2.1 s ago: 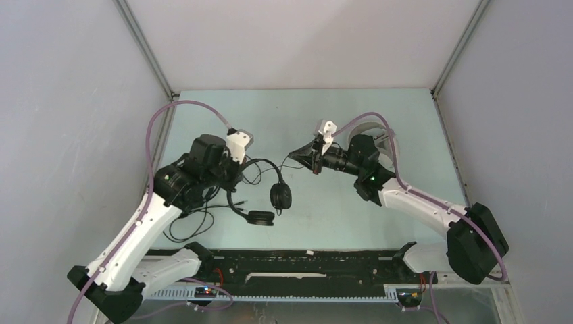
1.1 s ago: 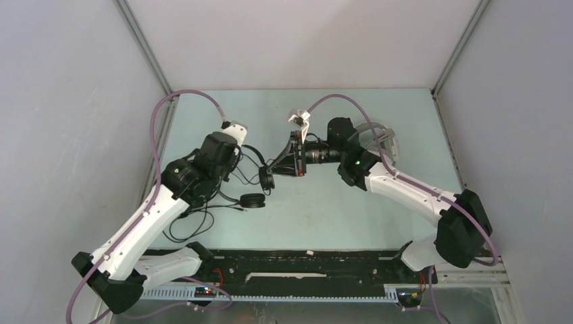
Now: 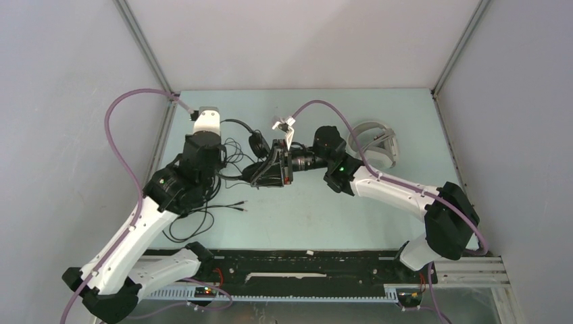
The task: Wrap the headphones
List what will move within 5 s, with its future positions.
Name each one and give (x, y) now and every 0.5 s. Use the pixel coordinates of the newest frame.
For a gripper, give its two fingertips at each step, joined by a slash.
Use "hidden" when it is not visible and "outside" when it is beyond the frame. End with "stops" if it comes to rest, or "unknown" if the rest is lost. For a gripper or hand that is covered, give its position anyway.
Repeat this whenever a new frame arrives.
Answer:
robot's right gripper: (250, 184)/(250, 181) (241, 180)/(241, 179) (234, 179)/(234, 179) (237, 178)/(238, 177) (245, 175)/(249, 166) (252, 154)/(258, 148) (247, 141)/(254, 139) (239, 141)/(246, 139) (236, 143)/(236, 143) (233, 148)/(235, 148) (244, 169)/(254, 157)

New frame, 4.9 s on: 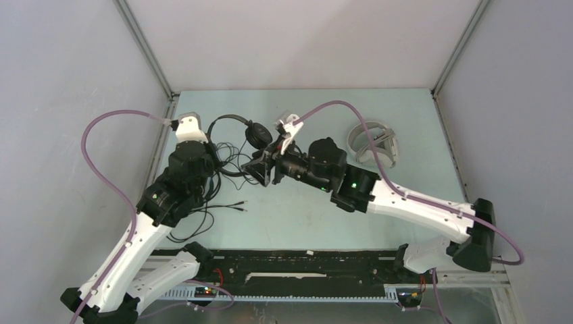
black wired headphones: (242, 147) (246, 146) (252, 145) (255, 145) (256, 143) (256, 145) (249, 142) (247, 143) (248, 147) (241, 137) (241, 138)
robot's left gripper: (214, 145)/(214, 145) (219, 145)/(219, 145) (228, 142)/(228, 142) (232, 141)/(232, 141) (234, 141)/(234, 141) (234, 142)/(234, 142) (226, 140)/(226, 140) (219, 138)/(219, 138) (218, 144)/(218, 144) (210, 133)/(210, 133) (205, 133)/(205, 133)
robot's right gripper: (242, 166)/(251, 156) (274, 195)/(284, 172) (262, 187)/(274, 161) (248, 195)/(255, 169) (237, 185)/(242, 167) (255, 175)/(255, 175) (268, 174)/(268, 174) (275, 170)/(275, 170) (280, 162)/(280, 162) stops

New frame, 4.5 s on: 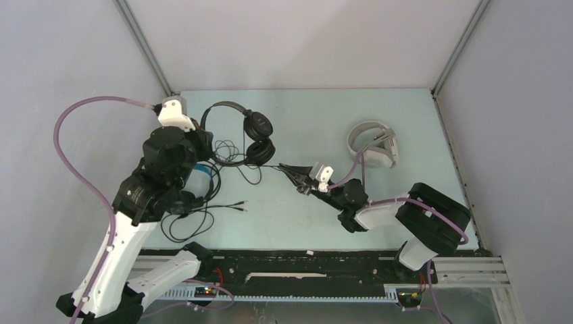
black wired headphones: (241, 136) (242, 138) (242, 141) (244, 143) (247, 144) (248, 142) (252, 145) (257, 149) (259, 177) (254, 182) (253, 179)
robot's left gripper: (210, 133)/(210, 133) (204, 132)/(204, 132) (212, 133)/(212, 133) (217, 141)/(217, 141) (220, 144)/(220, 144) (220, 142)/(220, 142) (224, 144)/(224, 144) (229, 146)/(229, 146) (242, 156)/(242, 156) (244, 152)/(244, 152) (248, 142)/(248, 142)
robot's right gripper: (279, 163)/(279, 163) (278, 163)/(278, 163) (277, 162)/(277, 162) (264, 169)/(265, 167) (248, 188)/(253, 173) (242, 179)/(249, 161) (241, 161)/(249, 148) (258, 144)/(258, 144) (275, 156)/(275, 156) (284, 179)/(284, 179) (285, 189)/(285, 189)

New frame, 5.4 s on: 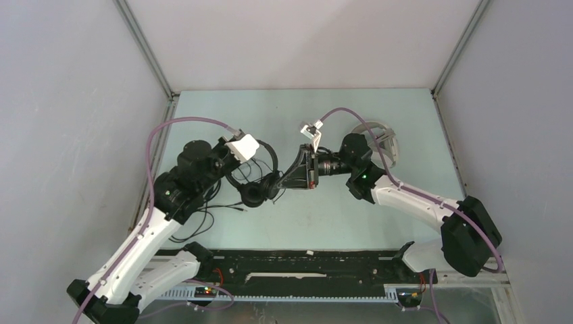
black wired headphones: (252, 175) (252, 168) (252, 162) (254, 149) (255, 136) (260, 130) (266, 129) (267, 130) (263, 128) stops
robot's left gripper: (241, 143)/(241, 143) (230, 142)/(230, 142) (229, 144)/(229, 144) (228, 138)/(228, 138) (223, 130)/(223, 130) (231, 122)/(231, 122) (238, 123)/(238, 123) (247, 126)/(247, 126) (235, 122)/(235, 122) stops
robot's right gripper: (276, 185)/(276, 184) (265, 167)/(265, 166) (260, 169)/(260, 168) (261, 172)/(262, 170) (280, 183)/(285, 165) (270, 184)/(278, 158) (256, 175)/(266, 150) (253, 165)/(257, 154) (265, 174)/(265, 174) (273, 175)/(273, 175) (276, 169)/(276, 169)

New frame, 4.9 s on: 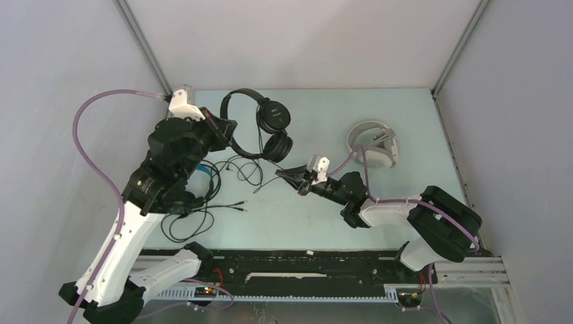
black wired headphones: (260, 126) (267, 140) (267, 179) (261, 194) (261, 190) (259, 184) (261, 177) (263, 167) (262, 159) (261, 151) (262, 147)
robot's left gripper: (235, 122)/(235, 122) (245, 130)/(245, 130) (254, 155)/(254, 155) (259, 161)/(259, 161) (259, 154)/(259, 154) (254, 151)/(254, 151) (245, 148)/(245, 148) (238, 145)/(238, 145) (234, 144)/(234, 144) (230, 144)/(230, 144) (230, 142)/(230, 142)
robot's right gripper: (276, 170)/(276, 170) (281, 162)/(281, 162) (286, 177)/(286, 177) (289, 206)/(289, 206) (287, 206)/(287, 206) (282, 197)/(282, 197) (272, 177)/(272, 177) (268, 171)/(268, 171) (261, 170)/(261, 170) (257, 170)/(257, 169) (256, 167)/(256, 167)

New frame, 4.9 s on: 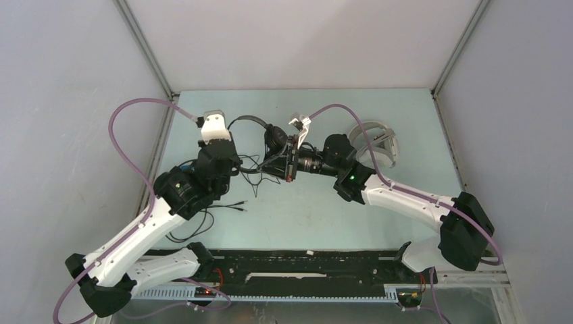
black wired headphones: (261, 147) (263, 145) (264, 146) (266, 145) (268, 143) (268, 140) (267, 135) (266, 124) (264, 116) stops
robot's left gripper: (229, 142)/(229, 142) (235, 142)/(235, 142) (237, 143)/(237, 143) (239, 142)/(239, 142) (241, 139)/(241, 139) (241, 139)/(241, 139) (239, 133)/(239, 133) (237, 128)/(237, 128) (236, 119)/(236, 119) stops
robot's right gripper: (257, 168)/(257, 168) (254, 161)/(255, 161) (257, 162)/(259, 161) (259, 162)/(260, 161) (264, 161)/(267, 159) (265, 163)/(268, 161) (266, 170)/(273, 164) (275, 181)/(283, 170) (269, 175)/(280, 156) (252, 166)/(261, 144) (251, 158)/(263, 139)

